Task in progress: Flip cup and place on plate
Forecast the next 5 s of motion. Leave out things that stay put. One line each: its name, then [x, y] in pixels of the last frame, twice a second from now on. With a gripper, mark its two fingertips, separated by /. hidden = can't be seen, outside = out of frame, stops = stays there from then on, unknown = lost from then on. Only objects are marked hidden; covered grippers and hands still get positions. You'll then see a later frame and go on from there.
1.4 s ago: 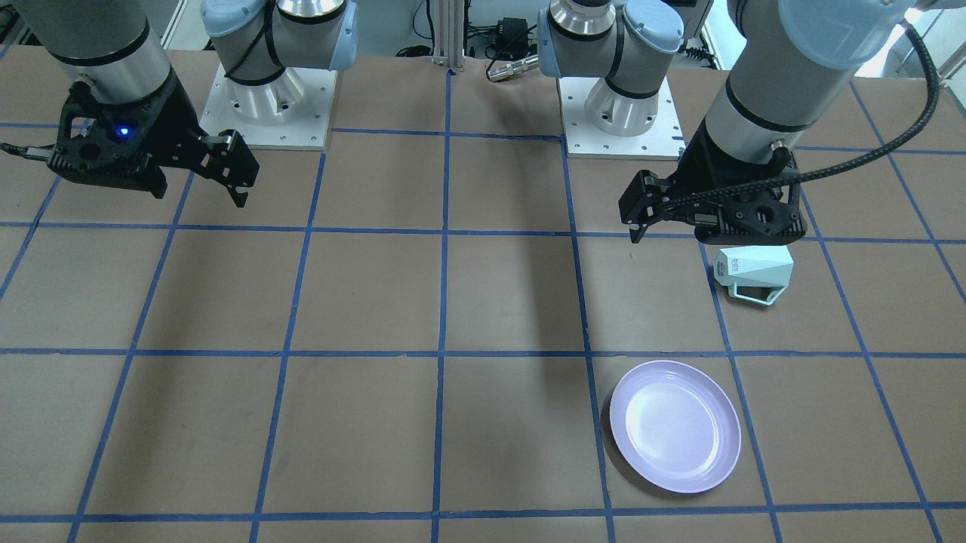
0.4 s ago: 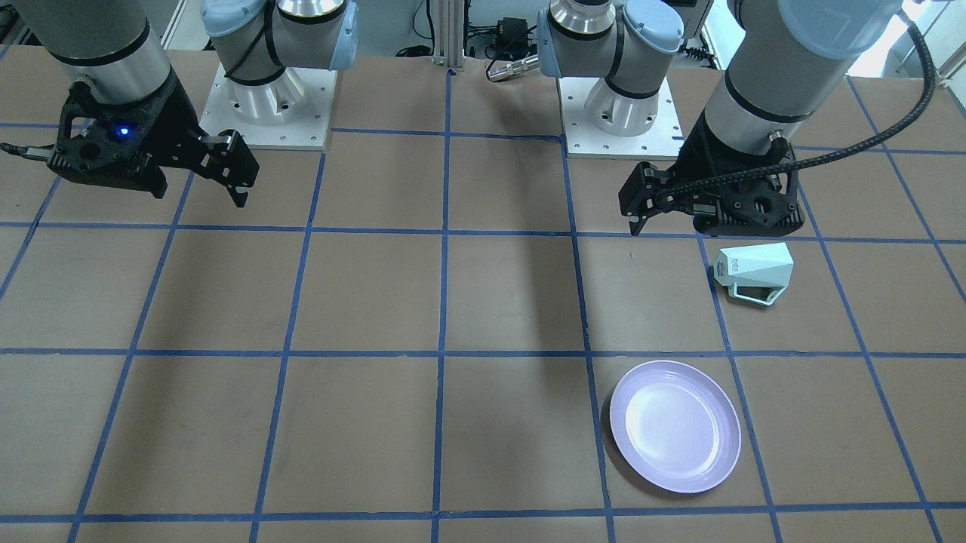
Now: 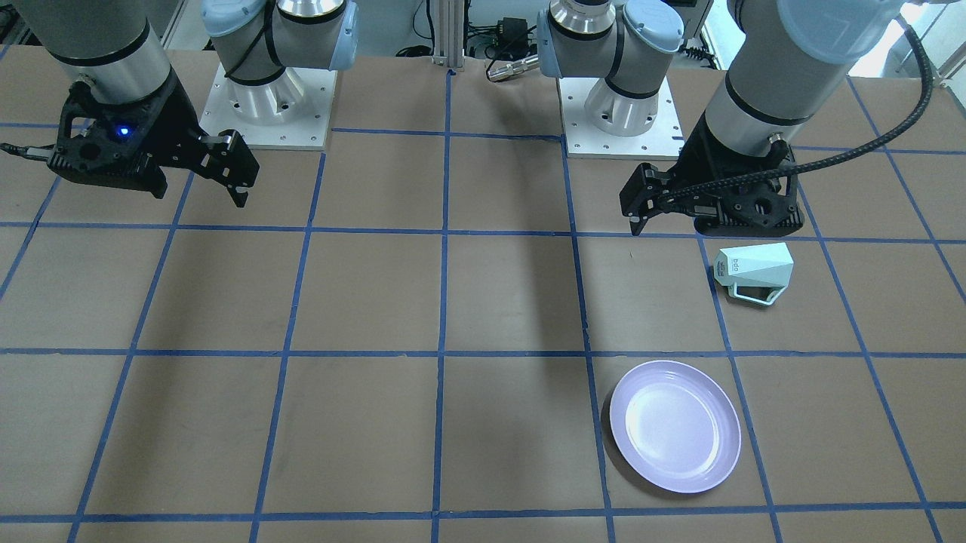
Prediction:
robot's left gripper: [707, 231]/[636, 231] [722, 235]/[652, 236] [789, 245]/[723, 250] [866, 241]/[807, 248] [873, 244]/[829, 245] [867, 252]/[833, 247] [844, 258]/[816, 252] [824, 271]/[801, 263] [788, 272]/[770, 264] [768, 268]/[753, 261] [759, 267]/[750, 263]

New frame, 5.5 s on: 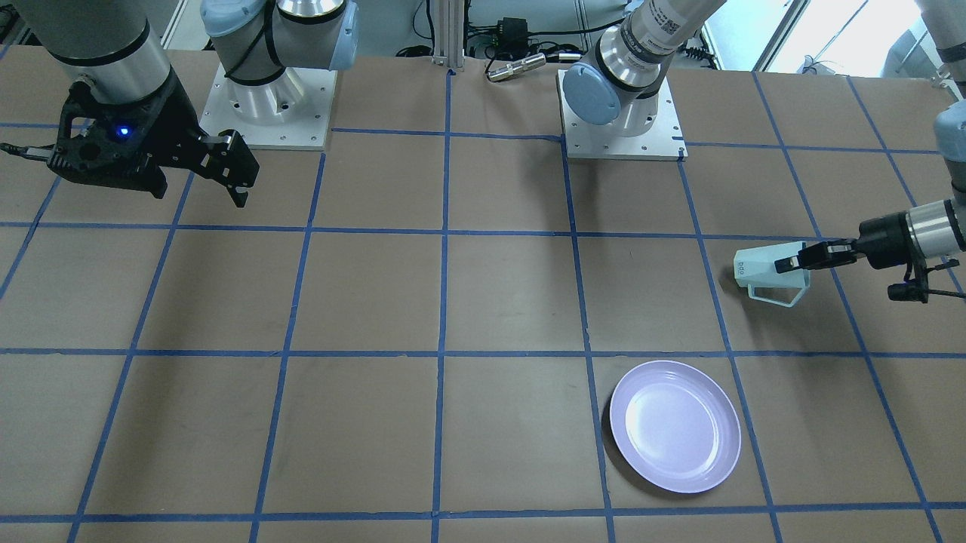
mint green faceted cup: [773, 270] [801, 263] [839, 298] [833, 333] [785, 365] [738, 398] [707, 415] [695, 416] stops
robot's left gripper: [778, 268]/[774, 267] [806, 263]/[803, 264] [847, 281]/[841, 281] [831, 333]/[823, 332] [758, 368]/[750, 367] [706, 388]/[698, 387] [685, 406]/[677, 404] [675, 413]/[668, 411] [676, 409]/[662, 405] [715, 406]/[653, 390] [748, 358]/[677, 346]

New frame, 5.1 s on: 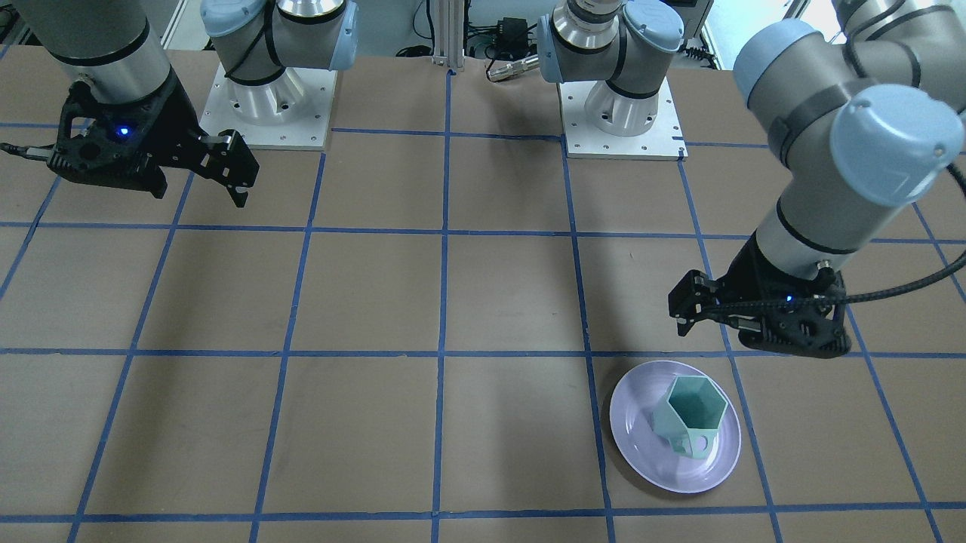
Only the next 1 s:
robot's left gripper: [754, 340]/[682, 331] [756, 278]/[681, 280] [726, 256]/[650, 256]

